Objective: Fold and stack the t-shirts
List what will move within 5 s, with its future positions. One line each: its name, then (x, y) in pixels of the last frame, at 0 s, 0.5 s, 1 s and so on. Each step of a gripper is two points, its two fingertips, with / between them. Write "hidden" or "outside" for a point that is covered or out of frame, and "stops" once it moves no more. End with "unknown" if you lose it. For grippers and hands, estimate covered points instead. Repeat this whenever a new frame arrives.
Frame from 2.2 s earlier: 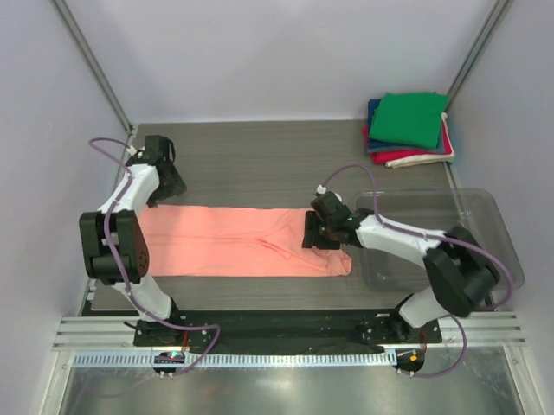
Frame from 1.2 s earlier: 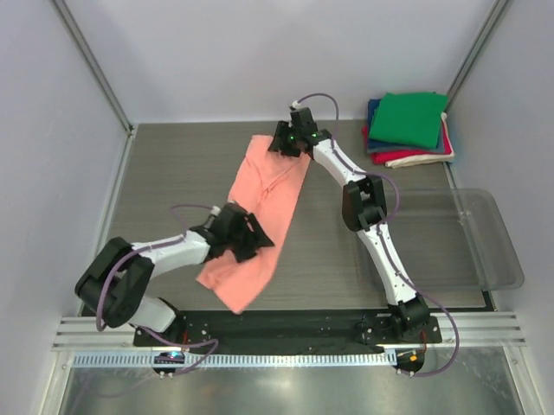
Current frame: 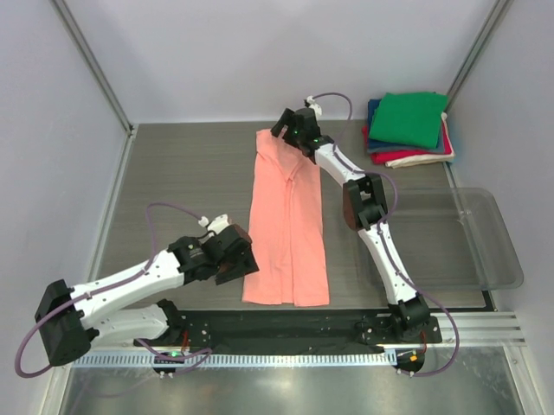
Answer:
salmon pink t-shirt: (287, 218) (287, 218) (287, 218) (287, 218) (287, 218) (287, 207) (288, 187) (287, 183) stops
robot's left gripper: (236, 276)/(257, 268) (230, 287)/(251, 280) (231, 291)/(250, 285) (231, 297)/(248, 291) (246, 296)/(248, 296) (257, 265)/(258, 265) (254, 213)/(254, 213) (254, 193)/(254, 193) (257, 180)/(259, 179) (230, 180)/(244, 172) (235, 226)/(249, 218)
robot's right gripper: (272, 131)/(290, 140) (285, 157)/(313, 161) (319, 298)/(342, 297) (319, 297)/(328, 298) (322, 297)/(322, 297) (318, 270)/(318, 270) (327, 208)/(327, 208) (320, 188)/(321, 188) (314, 182)/(321, 182) (323, 165)/(345, 169) (314, 228)/(335, 231)

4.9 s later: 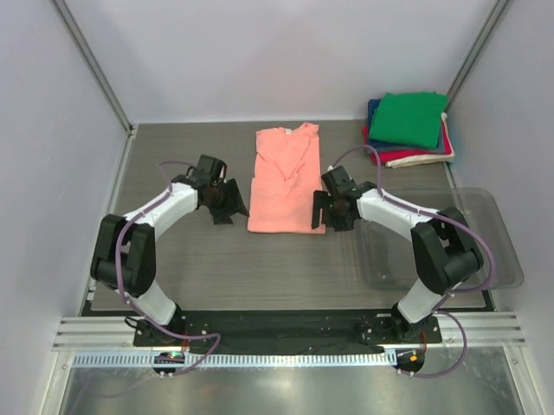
salmon pink t-shirt: (287, 181) (287, 181) (286, 181) (286, 194) (285, 221) (287, 216) (286, 206) (286, 204) (284, 206) (275, 218) (304, 185)
robot's left gripper: (234, 221)/(248, 214) (244, 228)/(257, 222) (253, 230)/(255, 229) (255, 240)/(256, 240) (246, 265)/(246, 265) (242, 212)/(242, 212) (245, 179)/(246, 178) (224, 182)/(238, 174) (207, 217)/(222, 209) (200, 222)/(216, 215) (188, 234)/(204, 228)
robot's right gripper: (313, 226)/(335, 229) (316, 228)/(327, 230) (319, 228)/(321, 228) (322, 236)/(322, 236) (333, 257)/(333, 257) (334, 208)/(335, 208) (324, 174)/(328, 174) (312, 176)/(336, 181) (296, 178)/(313, 183) (289, 202)/(290, 202) (311, 166)/(311, 166)

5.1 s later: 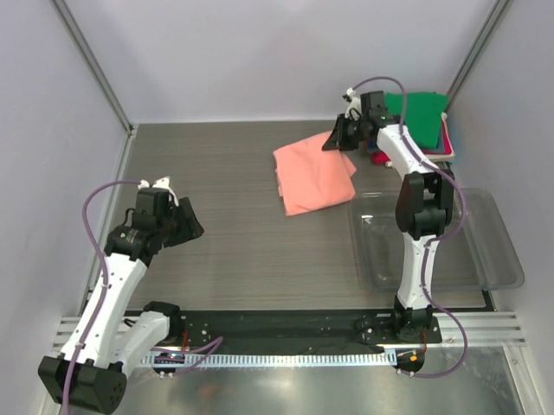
salmon pink t-shirt: (314, 174) (362, 134) (396, 107) (406, 105) (408, 110) stops
robot's left gripper: (185, 234)/(202, 229) (183, 232)/(200, 226) (185, 233)/(202, 228) (186, 234)/(202, 228) (190, 236)/(206, 231) (191, 237)/(208, 232) (190, 235)/(207, 230) (189, 233)/(206, 228) (177, 226)/(195, 220) (163, 230)/(185, 223) (164, 216)/(184, 210)
robot's right gripper: (324, 149)/(325, 149) (364, 108)/(366, 108) (407, 80)/(408, 79) (422, 79)/(423, 79) (430, 88)/(431, 88) (424, 92)/(436, 92) (476, 64)/(503, 74) (459, 51)/(486, 68) (345, 148)/(370, 154) (336, 204)/(357, 207) (332, 208)/(353, 210)

